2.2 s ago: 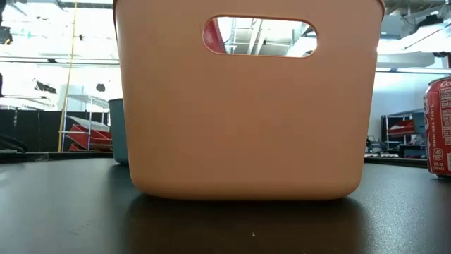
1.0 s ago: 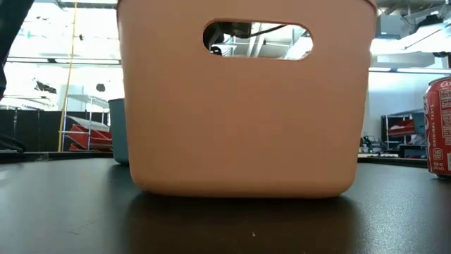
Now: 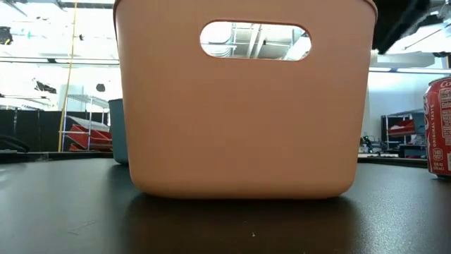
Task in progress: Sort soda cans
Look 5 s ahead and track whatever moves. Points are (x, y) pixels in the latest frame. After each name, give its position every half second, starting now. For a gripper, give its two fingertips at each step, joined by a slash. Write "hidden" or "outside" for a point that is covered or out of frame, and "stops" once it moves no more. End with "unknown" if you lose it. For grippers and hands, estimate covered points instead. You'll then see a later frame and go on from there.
salmon pink plastic bin: (244, 94) (244, 94) (244, 94) (244, 94) (244, 94) (244, 94) (246, 94) (257, 94) (267, 95) stops
red Coca-Cola can: (450, 127) (449, 127) (449, 127) (449, 127) (393, 92) (338, 57) (292, 33) (287, 52) (283, 71) hidden hidden
left gripper: outside outside outside (130, 41)/(137, 47) (131, 42)/(138, 48) (132, 43)/(139, 49) (134, 45)/(141, 50) (142, 51)/(147, 55) (150, 56)/(154, 60) stops
right gripper: (381, 54)/(371, 48) (404, 73)/(396, 68) (428, 93)/(421, 89) (450, 113)/(447, 109) (393, 80)/(394, 80) (335, 47)/(341, 50) (288, 24)/(298, 30) (286, 41)/(293, 48) (283, 57)/(289, 65) (279, 66)/(287, 71) (275, 74)/(285, 78)

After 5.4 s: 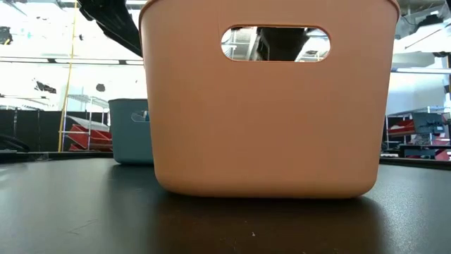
red Coca-Cola can: hidden hidden hidden hidden hidden hidden hidden (450, 89) (391, 63) (315, 31) (294, 44)
left gripper: (148, 61)/(151, 62) (139, 70)/(142, 68) (129, 82)/(133, 79) (129, 85)/(135, 82) (134, 82)/(140, 79) stops
right gripper: (271, 81)/(283, 83) outside outside outside outside outside outside outside outside (257, 11)/(313, 13) (266, 21)/(324, 23)

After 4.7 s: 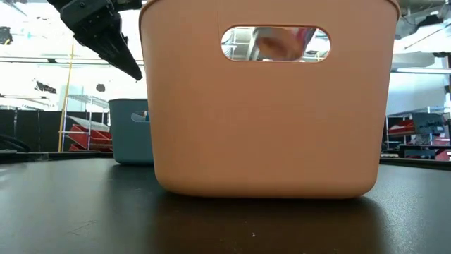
red Coca-Cola can: (285, 18) (296, 63) (290, 109) hidden hidden hidden hidden hidden hidden hidden hidden
left gripper: (137, 80)/(142, 78) (136, 82)/(140, 79) (133, 85)/(137, 82) (132, 84)/(136, 81) (129, 71)/(134, 68) (128, 42)/(133, 39) (127, 41)/(132, 38) (126, 43)/(131, 40) (118, 48)/(123, 45) (104, 56)/(110, 53) (65, 61)/(70, 58)
right gripper: (257, 11)/(313, 13) (274, 37)/(321, 38) (296, 92)/(290, 89) (294, 94)/(287, 91) (293, 91)/(285, 89) (296, 94)/(286, 91) (289, 89)/(281, 87) (284, 83)/(278, 81) (281, 78)/(275, 76) (278, 72)/(274, 70) (278, 59)/(273, 56)

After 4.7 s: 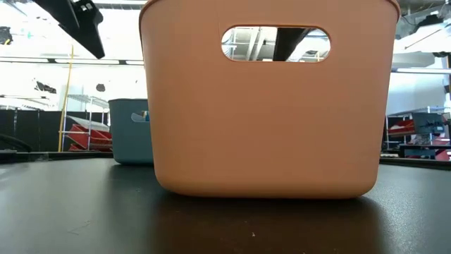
red Coca-Cola can: hidden hidden hidden hidden hidden (17, 65) hidden (217, 51) hidden hidden hidden
left gripper: (99, 59)/(104, 56) (32, 62)/(36, 59) outside outside outside (34, 99)/(14, 92) outside (206, 62)/(222, 63) (201, 68)/(218, 70) (197, 74)/(214, 77) (189, 60)/(207, 66)

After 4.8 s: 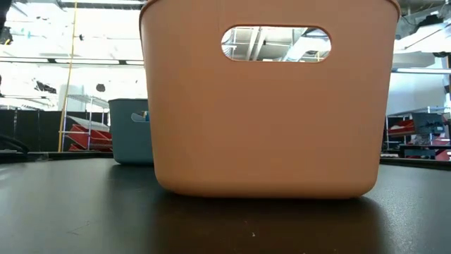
salmon pink plastic bin: (268, 95) (268, 95) (268, 95) (268, 95) (268, 95) (268, 95) (268, 95) (272, 95) (334, 98) (377, 99) (378, 99)
left gripper: (194, 78)/(211, 81) (182, 34)/(200, 43) (160, 45)/(178, 58) (136, 71)/(153, 87) (138, 101)/(151, 113) (141, 124)/(154, 123) (146, 132)/(156, 127) (147, 133)/(156, 128) (146, 134)/(157, 129) (145, 134)/(157, 129) (148, 133)/(160, 127)
right gripper: outside outside outside outside (320, 42)/(338, 41) (309, 60)/(338, 60) (309, 86)/(335, 86) (313, 103)/(326, 103) (352, 109)/(359, 109) (362, 104)/(371, 104) (359, 89)/(373, 89)

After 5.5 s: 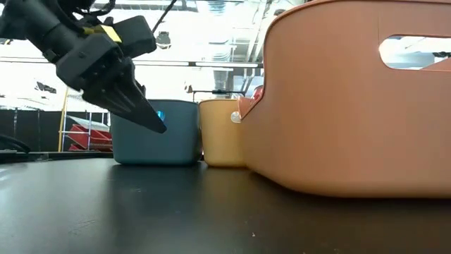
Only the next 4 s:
salmon pink plastic bin: (378, 99) (378, 99) (395, 99) (428, 102) (437, 105) (437, 105) (437, 105) (421, 110) (405, 114)
red Coca-Cola can: (271, 126) (271, 126) (278, 126) (309, 127) (321, 128) (321, 128) (323, 128) stops
red Coca-Cola can: hidden hidden hidden (341, 123) (354, 124) (354, 124) (354, 124) hidden hidden
left gripper: (161, 133)/(166, 128) (219, 155)/(224, 150) (259, 159)/(264, 153) (298, 150)/(302, 144) (307, 138)/(311, 133) (287, 134)/(291, 129) (271, 136)/(276, 131) (248, 118)/(252, 114) (225, 100)/(229, 96)
right gripper: (356, 56)/(370, 56) (391, 88)/(405, 86) (388, 78)/(402, 76) (366, 60)/(384, 60) (331, 73)/(356, 74) (326, 106)/(349, 106) (338, 116)/(347, 116) (338, 115)/(345, 115) (337, 114)/(343, 114)

